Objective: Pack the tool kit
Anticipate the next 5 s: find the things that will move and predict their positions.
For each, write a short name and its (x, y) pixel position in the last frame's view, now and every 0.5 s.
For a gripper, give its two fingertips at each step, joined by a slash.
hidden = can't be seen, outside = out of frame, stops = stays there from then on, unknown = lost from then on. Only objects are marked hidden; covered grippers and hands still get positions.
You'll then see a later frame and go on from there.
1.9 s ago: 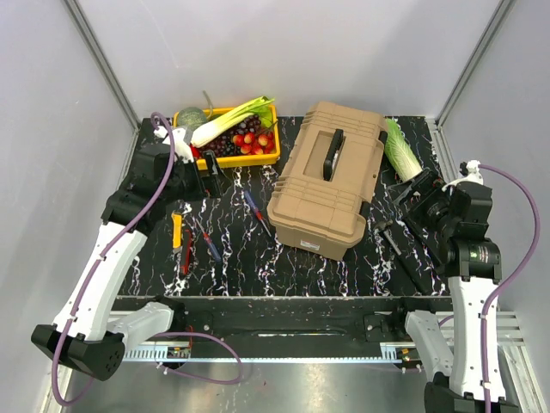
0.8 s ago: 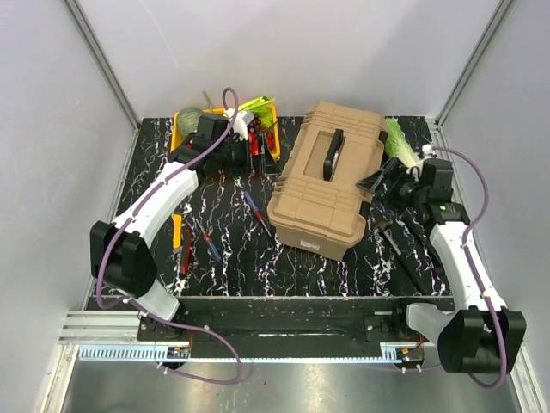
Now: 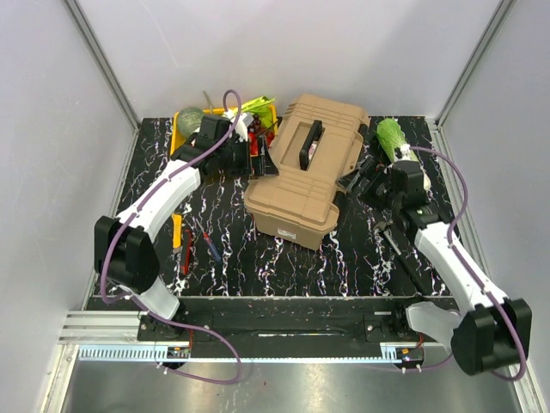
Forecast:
tan plastic toolbox: (306, 170) (305, 169) (304, 167) (308, 161) (308, 161) (308, 161) (309, 162) (307, 159) (306, 155) stops
robot's left gripper: (255, 173)/(277, 172) (246, 185)/(270, 180) (251, 182)/(272, 174) (257, 176)/(278, 169) (259, 178)/(279, 170) (259, 178)/(279, 170) (260, 180)/(280, 172) (260, 182)/(280, 172) (263, 179)/(283, 168) (269, 179)/(288, 167) (269, 179)/(288, 168)
robot's right gripper: (338, 180)/(357, 194) (338, 203)/(351, 219) (332, 195)/(338, 212) (343, 187)/(344, 206) (350, 187)/(345, 205) (349, 190)/(342, 211) (353, 190)/(343, 211) (352, 183)/(343, 205) (353, 176)/(344, 197) (356, 175)/(346, 193) (354, 178)/(347, 192)

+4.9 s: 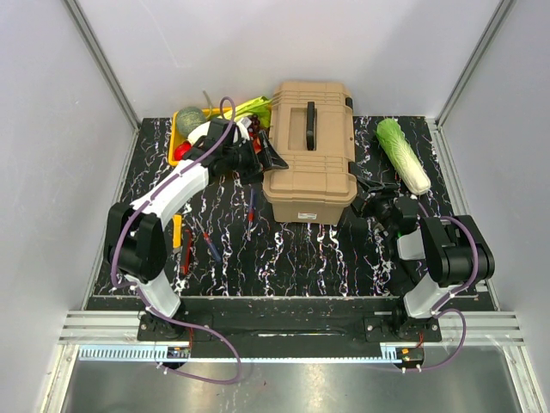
robot's left gripper: (269, 179)/(288, 168) (268, 180)/(287, 169) (264, 175)/(287, 167) (250, 162)/(278, 159) (280, 123)/(308, 126) (296, 135)/(319, 140) (305, 133)/(312, 134) (294, 141)/(313, 145) (282, 131)/(312, 135) (239, 144)/(265, 136) (249, 147)/(272, 138)
robot's right gripper: (354, 178)/(347, 193) (356, 180)/(355, 193) (356, 170)/(366, 189) (357, 169)/(374, 187) (357, 154)/(373, 171) (359, 148)/(371, 166) (361, 134)/(367, 155) (360, 132)/(356, 153) (359, 119)/(351, 138) (358, 115)/(349, 132) (356, 113)/(346, 129)

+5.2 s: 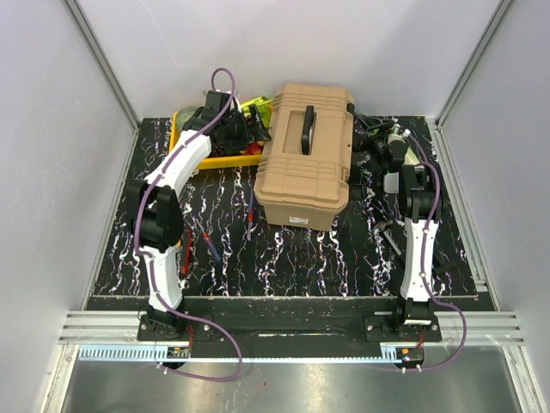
robot's left gripper: (249, 147)/(271, 138) (247, 146)/(270, 137) (248, 146)/(273, 139) (245, 145)/(272, 139) (238, 147)/(265, 141) (239, 131)/(267, 128) (291, 123)/(321, 129) (302, 140)/(310, 142) (300, 139)/(306, 140) (291, 127)/(297, 126) (278, 118)/(282, 116)
robot's right gripper: (355, 114)/(347, 129) (354, 118)/(348, 130) (357, 122)/(352, 134) (361, 126)/(359, 138) (367, 112)/(370, 132) (374, 111)/(386, 132) (373, 111)/(386, 131) (373, 118)/(385, 138) (370, 118)/(382, 138) (362, 143)/(375, 162) (337, 155)/(354, 166)

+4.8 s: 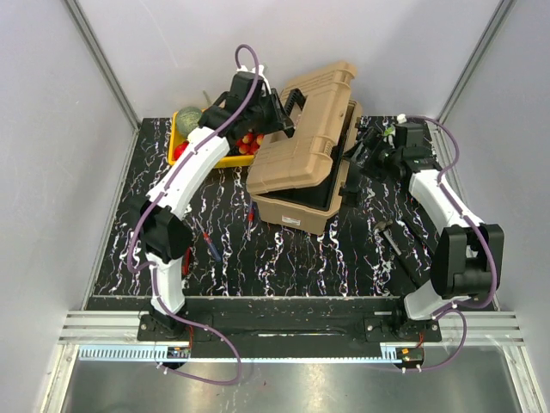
tan plastic toolbox: (304, 151) (299, 145) (291, 142) (286, 142) (280, 141) (279, 140) (281, 140) (283, 140) stops
black tool tray: (302, 168) (299, 167) (297, 166) (297, 166) (292, 164) (293, 163) (295, 163) (296, 163) (298, 163) (301, 144) (371, 130)
robot's left gripper: (285, 122)/(290, 121) (258, 114)/(262, 111) (235, 115)/(238, 111) (226, 117)/(229, 113) (218, 120)/(220, 116) (214, 132)/(220, 124) (212, 139)/(223, 129) (173, 137)/(198, 122) (159, 167)/(187, 153) stops
robot's right gripper: (343, 156)/(360, 170) (339, 161)/(358, 171) (338, 161)/(356, 170) (339, 160)/(358, 171) (348, 149)/(368, 160) (358, 130)/(382, 142) (335, 136)/(361, 144) (289, 150)/(310, 152) (296, 166)/(302, 167) (294, 147)/(303, 148) (368, 119)/(377, 123)

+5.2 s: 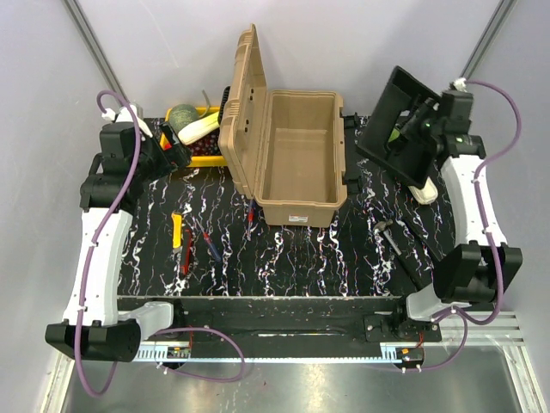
black tool tray: (401, 127) (400, 141) (394, 152) (393, 157) (394, 157) (384, 164) stops
green napa cabbage: (409, 163) (412, 164) (416, 164) (424, 166) stops
robot's right gripper: (397, 125)/(404, 131) (376, 137)/(378, 144) (383, 150)/(383, 157) (394, 155)/(395, 161) (388, 153)/(391, 159) (376, 162)/(385, 170) (386, 162)/(404, 179) (380, 222)/(400, 241) (377, 231)/(398, 249) (387, 222)/(406, 241) (376, 228)/(391, 249)

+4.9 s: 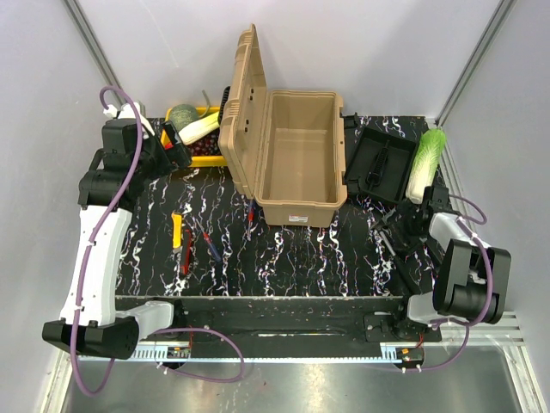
claw hammer with black grip: (396, 257) (383, 260) (369, 263) (365, 261) (364, 258) (370, 193) (362, 135) (316, 156) (290, 167) (287, 171) (287, 171)
robot's left gripper: (157, 165)/(189, 153) (158, 169)/(190, 158) (158, 171)/(189, 160) (157, 172)/(189, 160) (157, 172)/(188, 161) (157, 172)/(188, 161) (154, 169)/(186, 158) (145, 169)/(178, 157) stops
robot's right gripper: (378, 225)/(393, 246) (364, 243)/(381, 261) (370, 254)/(374, 257) (363, 248)/(374, 254) (370, 248)/(370, 248) (384, 206)/(384, 206) (364, 115)/(364, 115) (300, 153)/(300, 153) (290, 155)/(291, 155) (283, 149)/(300, 151) (390, 114)/(417, 128)

